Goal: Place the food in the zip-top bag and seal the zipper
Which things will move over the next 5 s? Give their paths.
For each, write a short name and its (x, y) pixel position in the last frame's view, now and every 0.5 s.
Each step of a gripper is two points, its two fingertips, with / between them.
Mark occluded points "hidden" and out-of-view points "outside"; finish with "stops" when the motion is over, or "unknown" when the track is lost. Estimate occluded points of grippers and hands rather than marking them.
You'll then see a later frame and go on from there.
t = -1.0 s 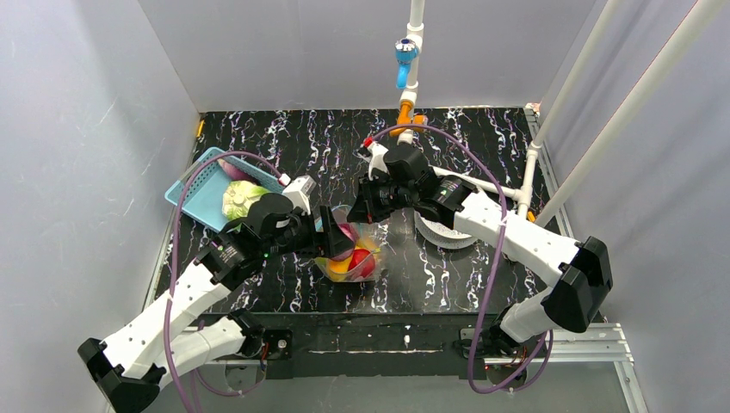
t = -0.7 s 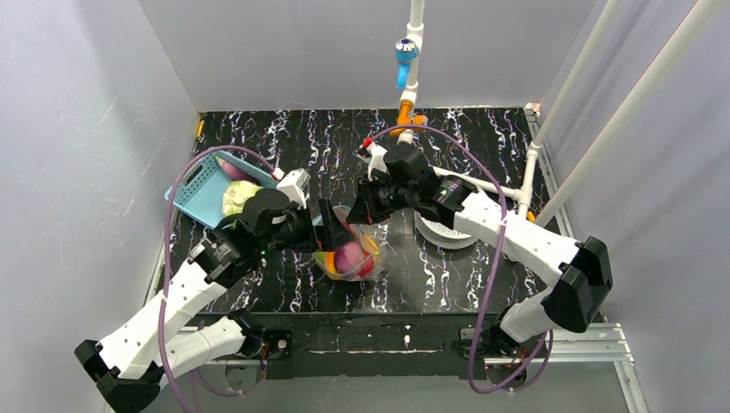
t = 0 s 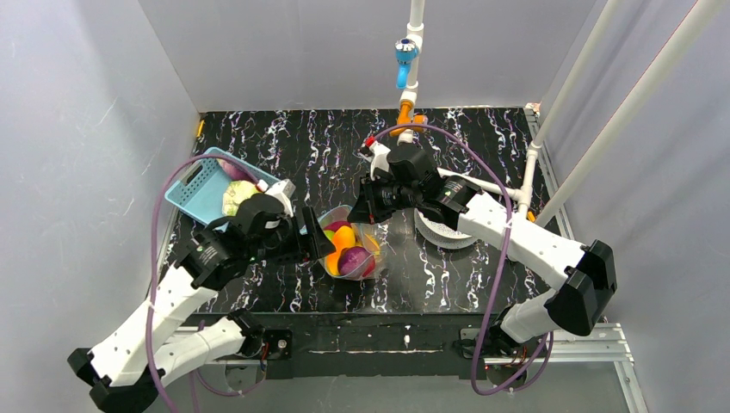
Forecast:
clear zip-top bag: (350, 244) (351, 242) (343, 245) (333, 249) (327, 252) (326, 253) (327, 252) (333, 255) (340, 262) stops
purple onion: (356, 262) (358, 259) (350, 257) (337, 255) (331, 255) (331, 256) (333, 258) (338, 262) (343, 265) stops
orange mango: (341, 248) (343, 244) (337, 243) (328, 244) (323, 245) (323, 245) (328, 246) (335, 251) (333, 256) stops
red apple: (364, 266) (366, 264) (360, 266) (350, 270) (344, 272) (343, 272) (348, 273) (358, 276) (363, 278) stops
green pear: (330, 238) (329, 237) hidden hidden hidden hidden hidden (312, 256) stops
robot's left gripper: (309, 253)/(334, 247) (329, 259)/(330, 259) (319, 252)/(321, 251) (311, 246)/(312, 246) (309, 247)/(310, 246) (312, 246)/(313, 245) (308, 248)/(309, 247) (333, 216)/(352, 227) (371, 229)/(375, 259) (369, 242)/(371, 258) (357, 249)/(357, 251)
robot's right gripper: (348, 217)/(348, 217) (350, 217)/(350, 217) (347, 220)/(347, 220) (337, 222)/(340, 219) (369, 266)/(380, 240) (364, 265)/(368, 244) (362, 261)/(362, 260) (367, 249)/(367, 249) (369, 248)/(369, 248) (369, 249)/(369, 249) (368, 259)/(369, 251)

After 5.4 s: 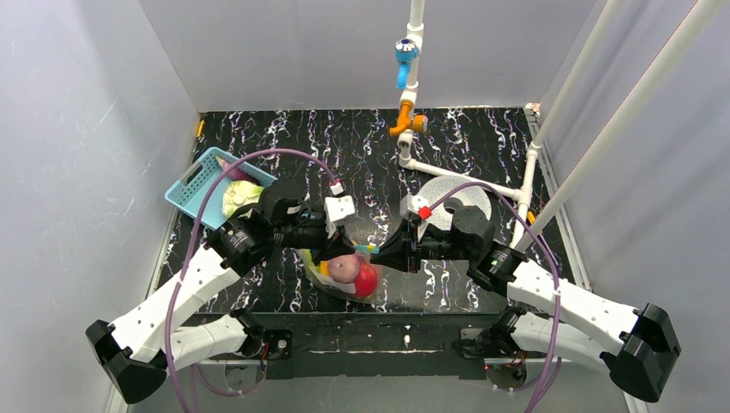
clear zip-top bag: (340, 267) (336, 266) (336, 267) (337, 267) (338, 266) (344, 266) (347, 263) (346, 252) (344, 241) (343, 235) (343, 224)
purple onion: (343, 267) (343, 274) (343, 274) (345, 272) (347, 269) (356, 261) (362, 249) (359, 237) (357, 225) (355, 217) (357, 207)
orange mango: (331, 262) (331, 268) (331, 268) (332, 268) (334, 269) (339, 269) (343, 264) (343, 255) (343, 246) (338, 236) (337, 223)
red apple: (363, 281) (363, 283) (363, 283) (365, 282) (368, 280) (374, 273) (378, 262) (377, 250) (375, 239) (373, 239) (369, 230)
green pear: (311, 259) (316, 256) (316, 256) (316, 258) (316, 262) (320, 277) (325, 287) (329, 280) (332, 272) (324, 258) (320, 240)
yellow banana: hidden hidden hidden hidden hidden hidden (347, 294) (352, 286) (355, 279) (349, 270) (346, 261)
dark round fruit: hidden hidden hidden hidden hidden hidden (353, 289) (357, 278) (360, 269) (353, 263) (348, 250)
robot's left gripper: (355, 250)/(355, 251) (365, 240)/(369, 256) (371, 251)/(372, 256) (371, 255)/(371, 257) (369, 249)/(369, 251) (337, 246)/(338, 248) (304, 264)/(306, 266) (300, 263)/(304, 271) (263, 243)/(291, 261) (244, 251)/(273, 262) (257, 253)/(283, 258)
robot's right gripper: (369, 258)/(369, 256) (368, 257)/(368, 257) (368, 257)/(368, 257) (366, 259)/(367, 256) (370, 250)/(370, 250) (386, 228)/(386, 228) (398, 219)/(398, 219) (395, 219)/(395, 219) (383, 198)/(383, 198) (384, 199)/(384, 199) (391, 192)/(391, 192)

